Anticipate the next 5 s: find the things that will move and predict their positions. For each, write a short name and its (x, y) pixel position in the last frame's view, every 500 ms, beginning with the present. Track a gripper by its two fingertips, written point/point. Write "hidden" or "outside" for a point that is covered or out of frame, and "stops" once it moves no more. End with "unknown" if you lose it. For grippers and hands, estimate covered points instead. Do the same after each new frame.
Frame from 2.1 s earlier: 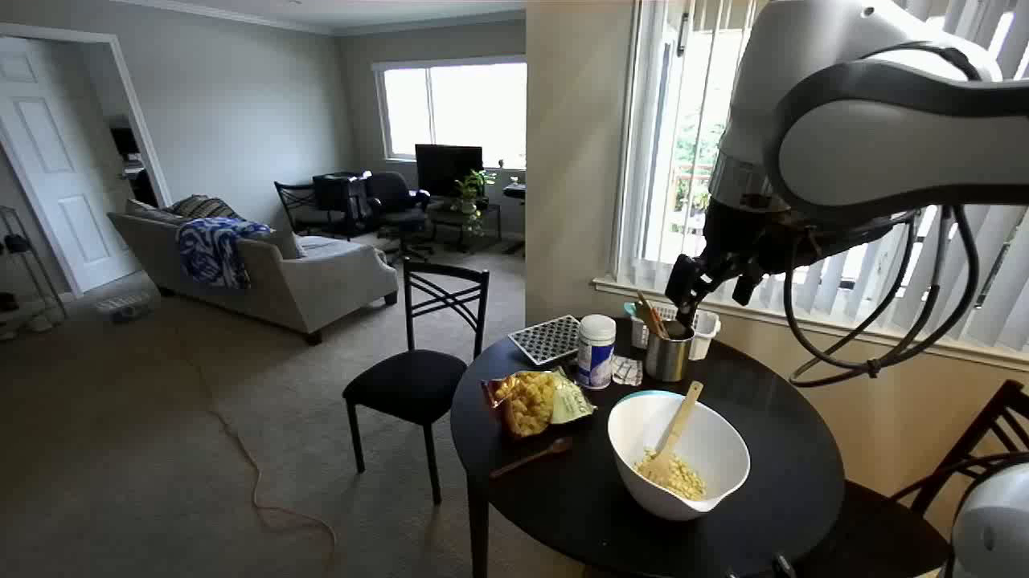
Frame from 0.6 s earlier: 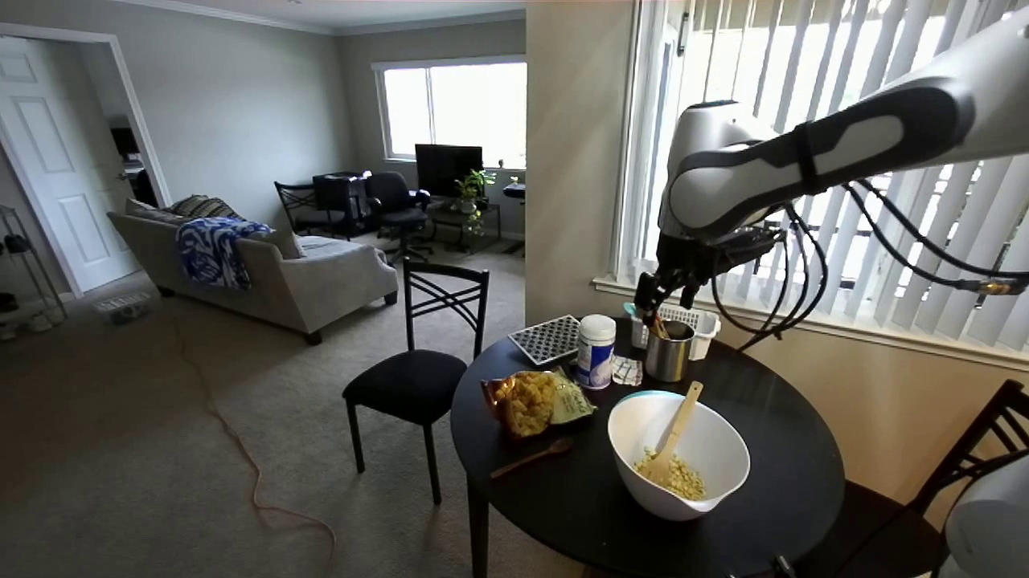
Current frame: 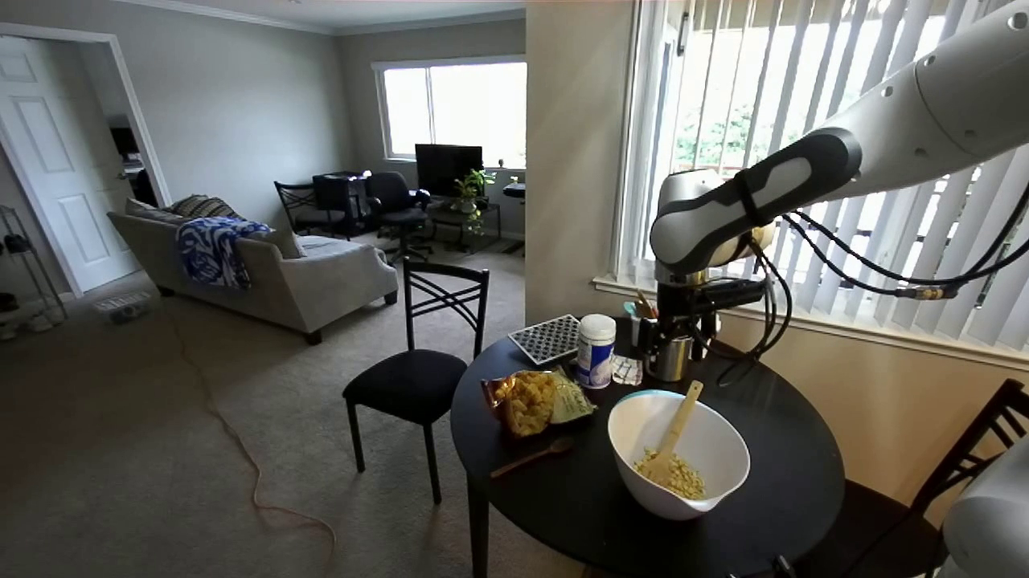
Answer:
gripper: (695, 361)/(656, 371) (698, 362)/(658, 372) (714, 354)/(675, 363) (704, 355)/(673, 365) (687, 365)/(660, 375) (687, 365)/(660, 375) (694, 364)/(670, 375) (699, 381)/(682, 391) (693, 380)/(683, 388) (699, 370)/(689, 375) (701, 376)/(691, 379)

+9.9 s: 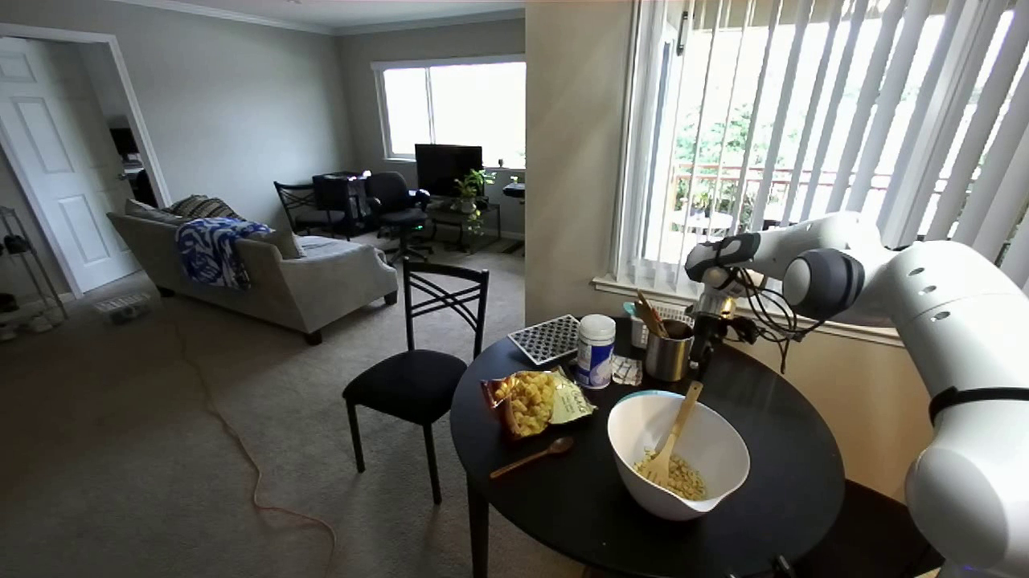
slotted wooden spoon: (672, 438) (672, 438) (672, 438) (672, 437) (672, 435) (674, 429) (684, 407) (675, 395) (668, 397) (673, 401) (674, 406)
gripper: (697, 385)/(691, 379) (698, 388)/(692, 381) (698, 394)/(693, 387) (695, 396)/(693, 392) (696, 389)/(695, 388) (697, 381)/(696, 380) (705, 346)/(705, 345) (692, 330)/(693, 330) (689, 340)/(689, 341) (694, 346)/(695, 347) (694, 347)/(694, 348)

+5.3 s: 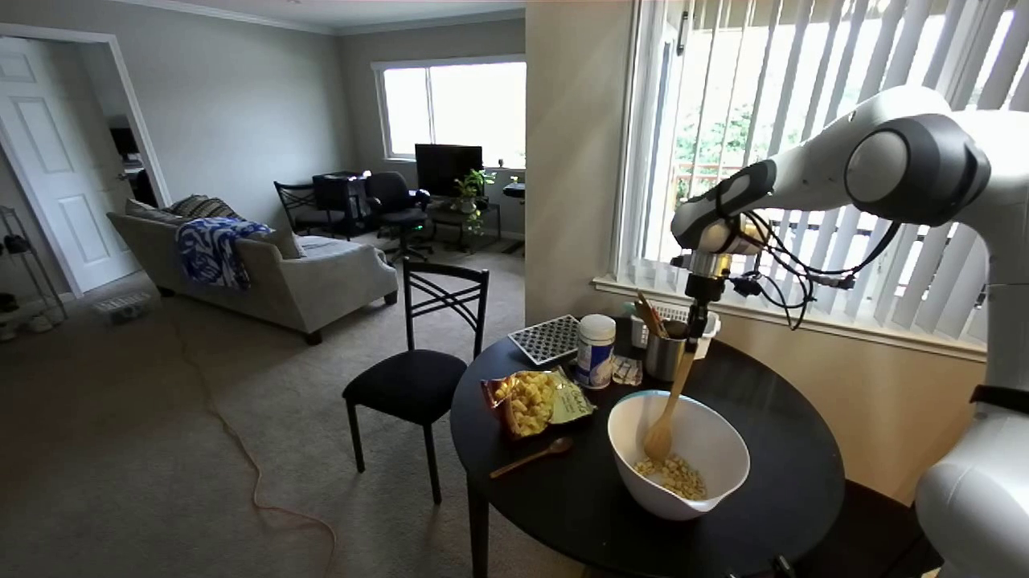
slotted wooden spoon: (672, 409) (673, 397) (672, 382) (682, 393) (679, 390) (671, 379) (668, 381) (673, 388) (675, 396) (674, 404) (675, 412)
gripper: (690, 351)/(690, 352) (689, 342)/(689, 344) (690, 329)/(691, 331) (699, 337)/(701, 340) (694, 332)/(697, 335) (682, 322)/(685, 325) (681, 323)/(684, 326) (682, 330)/(686, 333) (679, 339)/(682, 341) (675, 356)/(679, 359) (679, 364)/(682, 367)

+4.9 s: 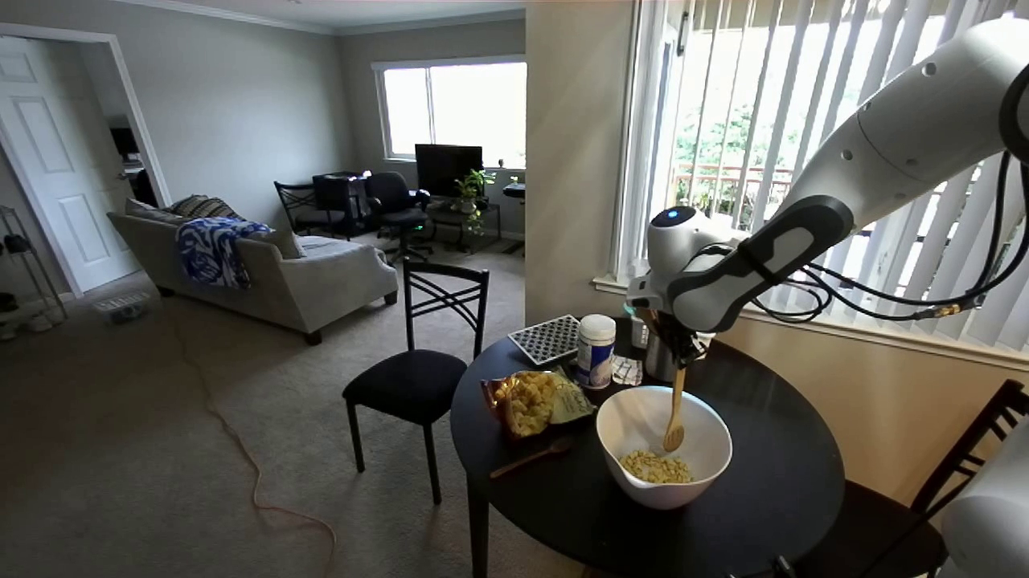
slotted wooden spoon: (675, 411) (673, 420) (672, 428) (682, 436) (679, 443) (673, 449) (662, 451) (637, 443) (627, 424) (645, 419) (663, 428)
gripper: (678, 363)/(682, 366) (675, 374)/(679, 377) (678, 377)/(682, 380) (691, 383)/(695, 385) (678, 394)/(683, 396) (663, 409)/(668, 411) (651, 412)/(656, 414) (628, 405)/(633, 408) (613, 381)/(617, 385) (637, 374)/(640, 377) (666, 384)/(669, 388)

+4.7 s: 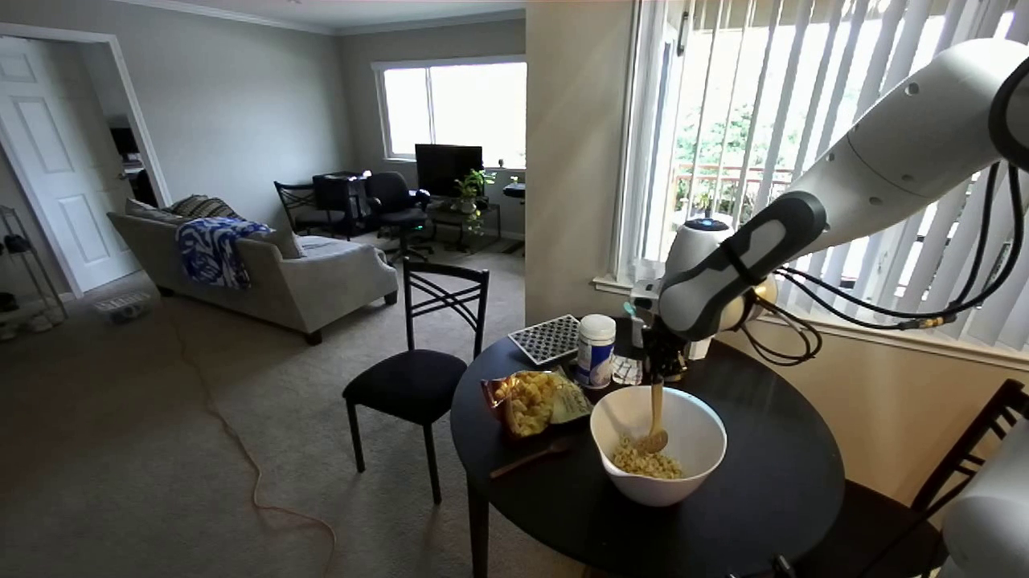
slotted wooden spoon: (656, 422) (667, 431) (682, 442) (664, 446) (633, 434) (621, 420) (638, 413) (661, 419) (672, 435) (664, 443) (647, 439)
gripper: (653, 378)/(655, 382) (669, 387)/(672, 391) (682, 394)/(686, 397) (663, 402)/(668, 405) (632, 388)/(636, 391) (622, 370)/(624, 374) (635, 368)/(637, 371) (653, 373)/(655, 376) (673, 387)/(675, 391) (660, 395)/(663, 398) (641, 392)/(644, 395)

